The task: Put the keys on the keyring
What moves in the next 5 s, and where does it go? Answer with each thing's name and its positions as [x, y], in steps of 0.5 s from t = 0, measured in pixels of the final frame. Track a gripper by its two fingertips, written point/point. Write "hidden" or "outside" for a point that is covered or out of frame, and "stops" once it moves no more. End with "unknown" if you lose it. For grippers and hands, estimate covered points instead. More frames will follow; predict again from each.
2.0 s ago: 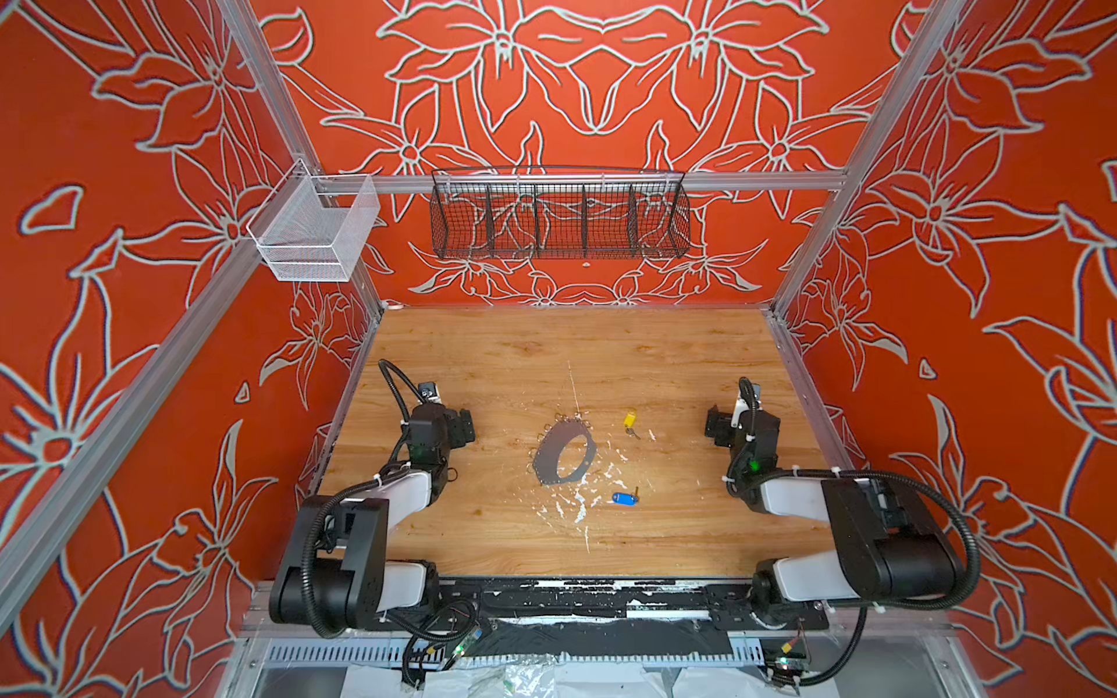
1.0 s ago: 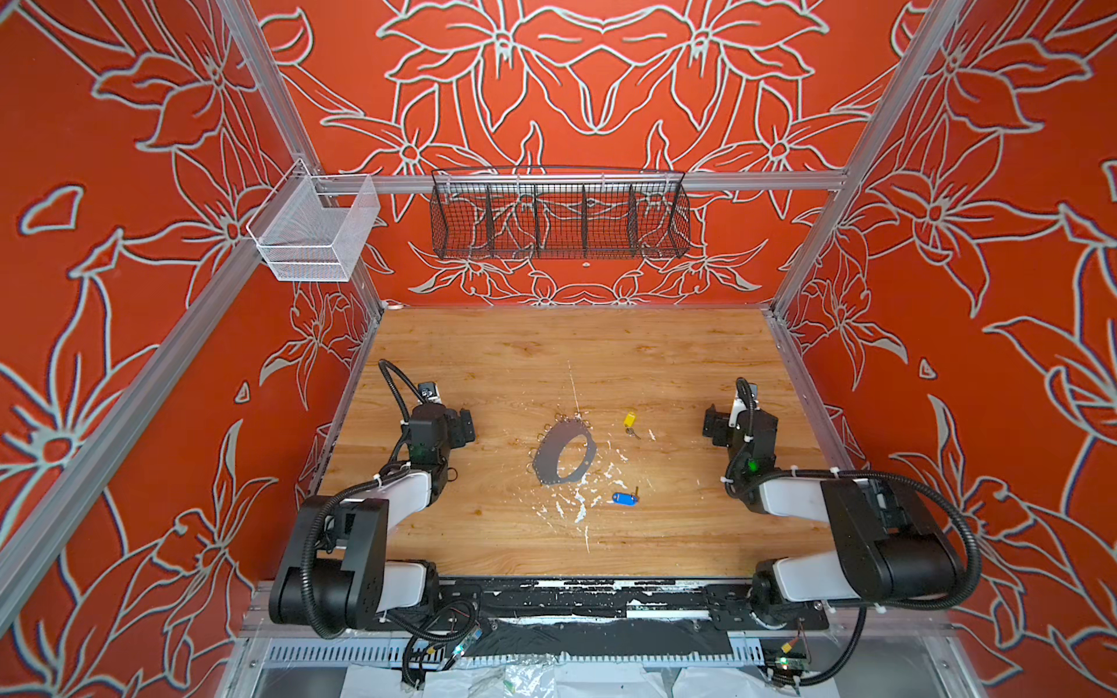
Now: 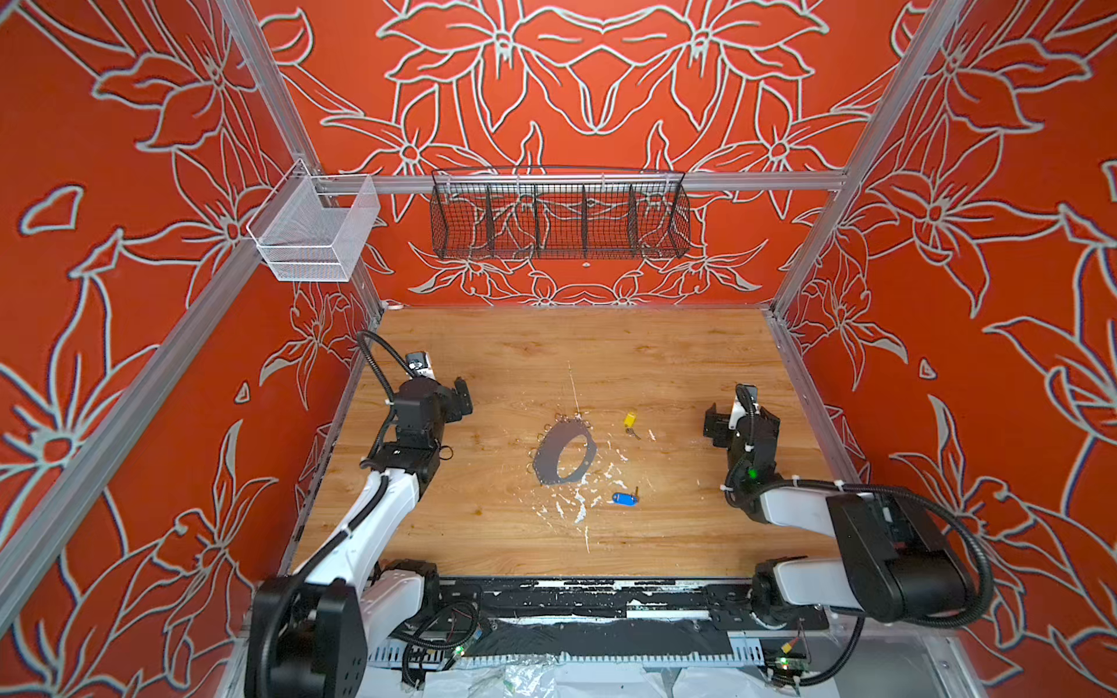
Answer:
left gripper: [469, 403]/[461, 379] [467, 426]/[459, 399] [471, 456]/[466, 429] [482, 457]/[480, 435] [497, 439]/[497, 416] [502, 429]/[502, 408] [504, 428]/[506, 405] [504, 428]/[504, 405] [513, 429]/[518, 408] [534, 435]/[543, 415] [540, 433]/[550, 415]
right gripper: [705, 431]/[712, 407] [729, 410]/[741, 376] [710, 435]/[709, 404] [648, 447]/[637, 422] [625, 432]/[612, 409] [613, 435]/[597, 416] [601, 438]/[584, 421] [597, 438]/[583, 424] stops

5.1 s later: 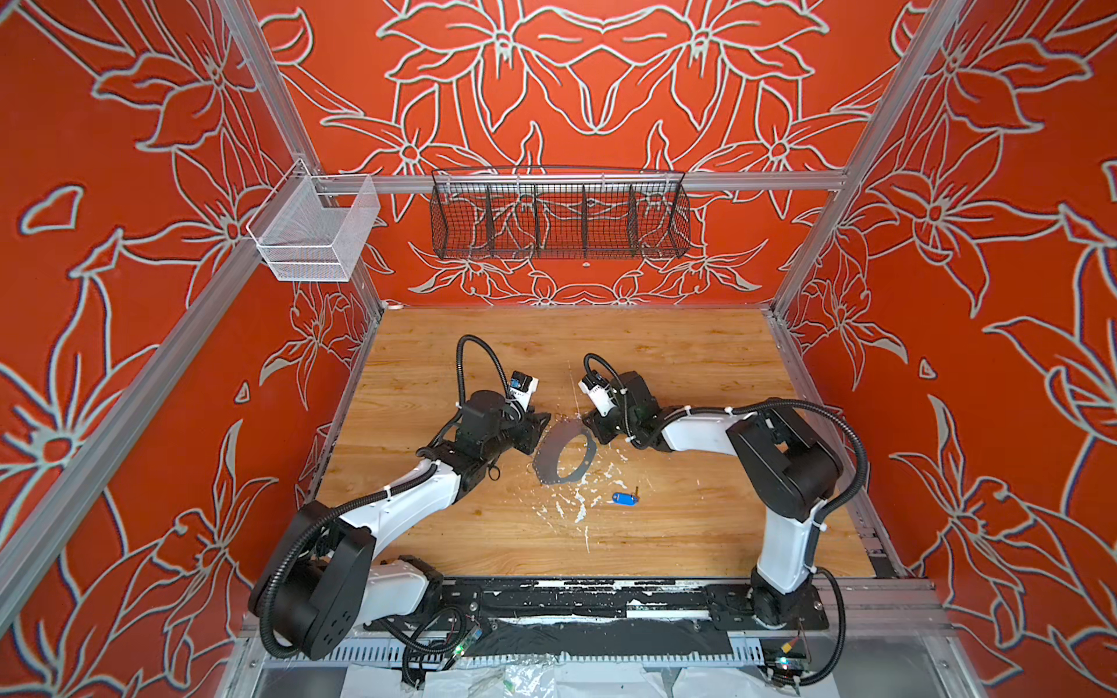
flat metal keyring holder: [564, 452] [567, 450] [569, 448] [569, 445] [580, 436] [583, 440] [584, 443] [587, 452] [586, 453] [585, 455] [583, 464]
left gripper: [541, 433]/[552, 415] [546, 433]/[555, 417] [550, 431]/[560, 417] [562, 429]/[569, 417] [568, 422]/[568, 411] [573, 418]/[569, 407] [583, 419]/[581, 411] [586, 418]/[585, 411] stops
right gripper: [592, 429]/[581, 419] [586, 421]/[583, 415] [586, 415]/[585, 410] [583, 410]/[583, 407] [587, 402]/[587, 399] [590, 405]/[590, 402] [589, 410]/[589, 407] stops

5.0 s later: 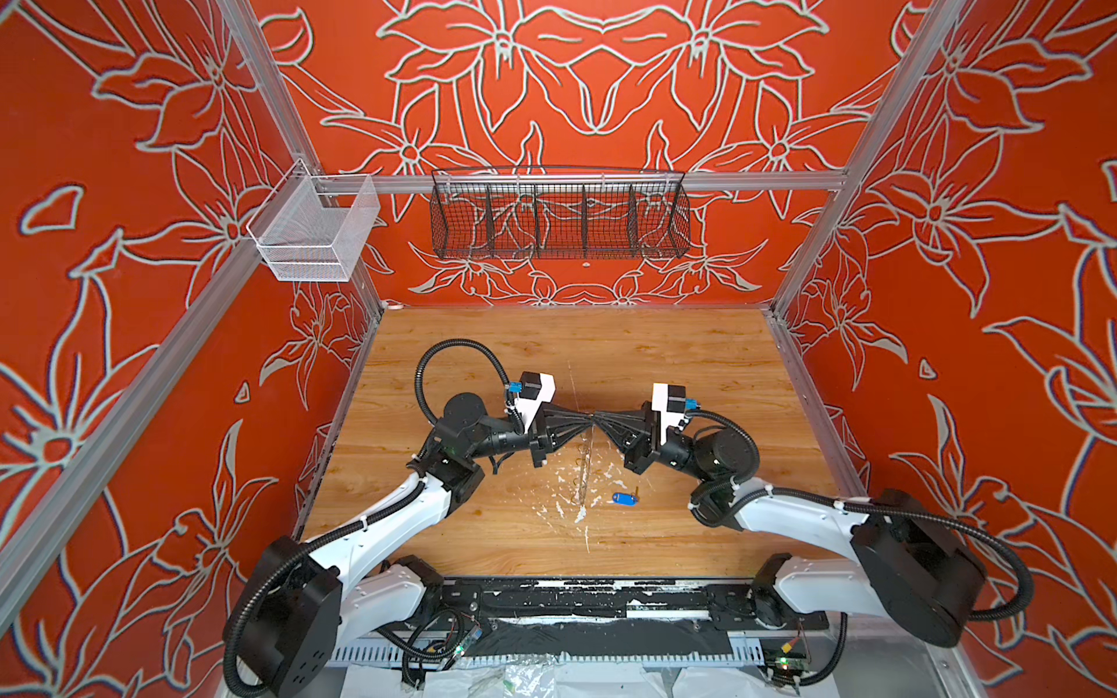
flat metal keyring holder: [583, 464] [594, 451] [598, 455] [599, 456] [603, 465] [608, 461] [607, 481] [599, 476] [601, 478] [609, 473] [596, 462]
left gripper: [592, 422]/[590, 415] [595, 418]/[595, 414] [601, 417]/[601, 413] [604, 428]/[604, 423] [604, 438]/[604, 433] [604, 444]/[604, 439] [607, 452]/[607, 447] [607, 452]/[607, 446] [600, 445]/[599, 437] [587, 429]/[583, 415] [593, 433]/[589, 421]
right gripper: [593, 417]/[593, 414] [601, 417]/[604, 408] [624, 416]/[638, 397] [634, 421]/[649, 405] [621, 439]/[628, 426] [612, 452]/[614, 441] [609, 452]/[610, 446] [607, 452]/[607, 448] [607, 450]/[607, 446] [611, 441]/[611, 438] [604, 436]/[604, 432]

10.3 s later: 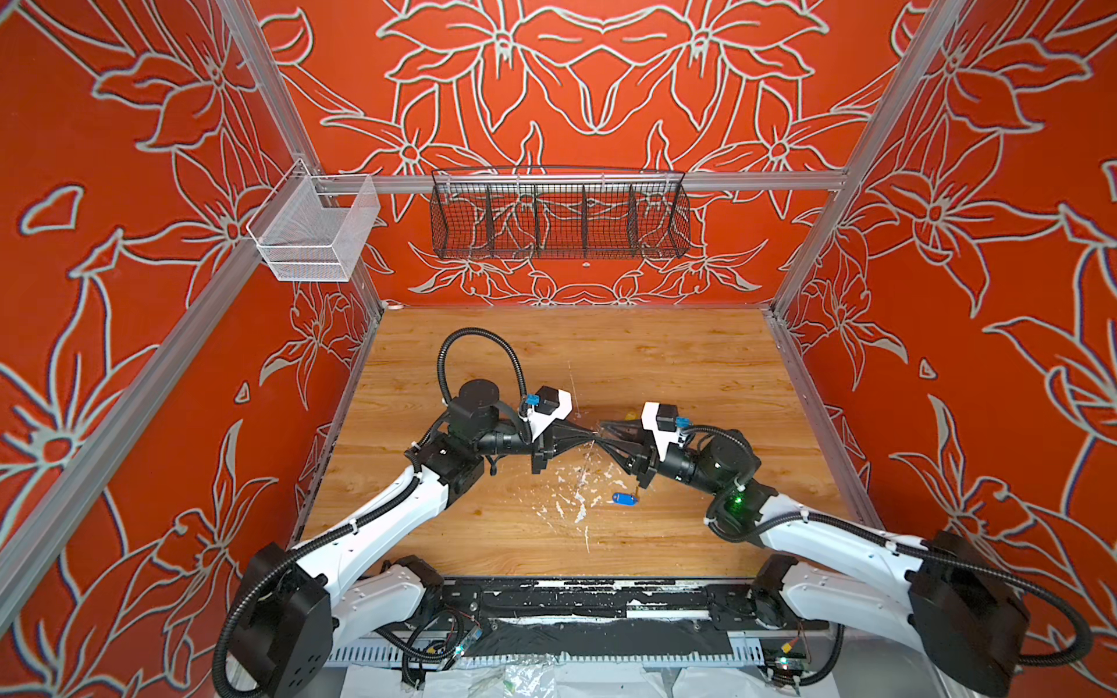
flat metal keyring holder: [593, 464] [584, 439] [574, 413] [584, 389] stops
left gripper: [595, 436]/[595, 433] [582, 407]/[582, 403] [568, 378]/[568, 374] [570, 358]/[570, 354] stops
right gripper: [595, 440]/[604, 422] [605, 423]/[618, 408] [616, 406]/[632, 394] [626, 420]/[637, 412] [627, 430]/[636, 425] stops

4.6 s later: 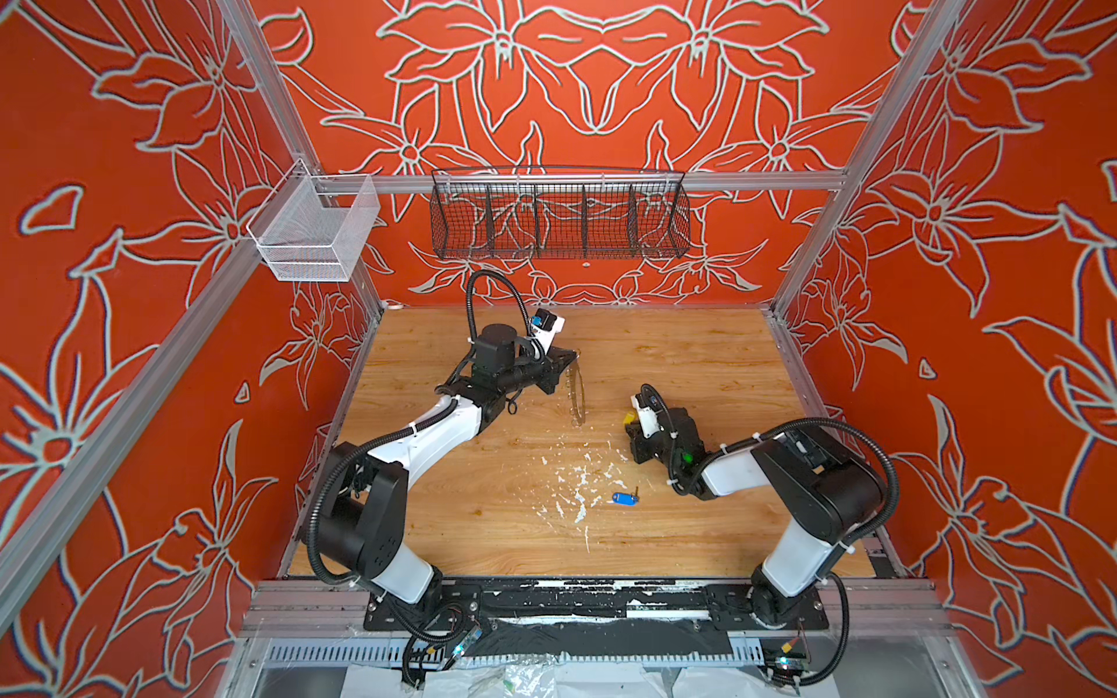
flat metal keyring holder: [578, 391] [576, 386] [576, 386] [577, 387] [580, 392] [594, 410] [605, 429] [614, 446] [609, 440] [617, 448] [621, 445]
left gripper: [578, 356]/[578, 352] [578, 356]/[578, 352] [578, 356]/[578, 352] [578, 356]/[578, 352] [579, 357]/[579, 354] [593, 375]/[593, 372] [604, 393]/[604, 390] [609, 409]/[609, 406] [612, 414]/[612, 410] stops

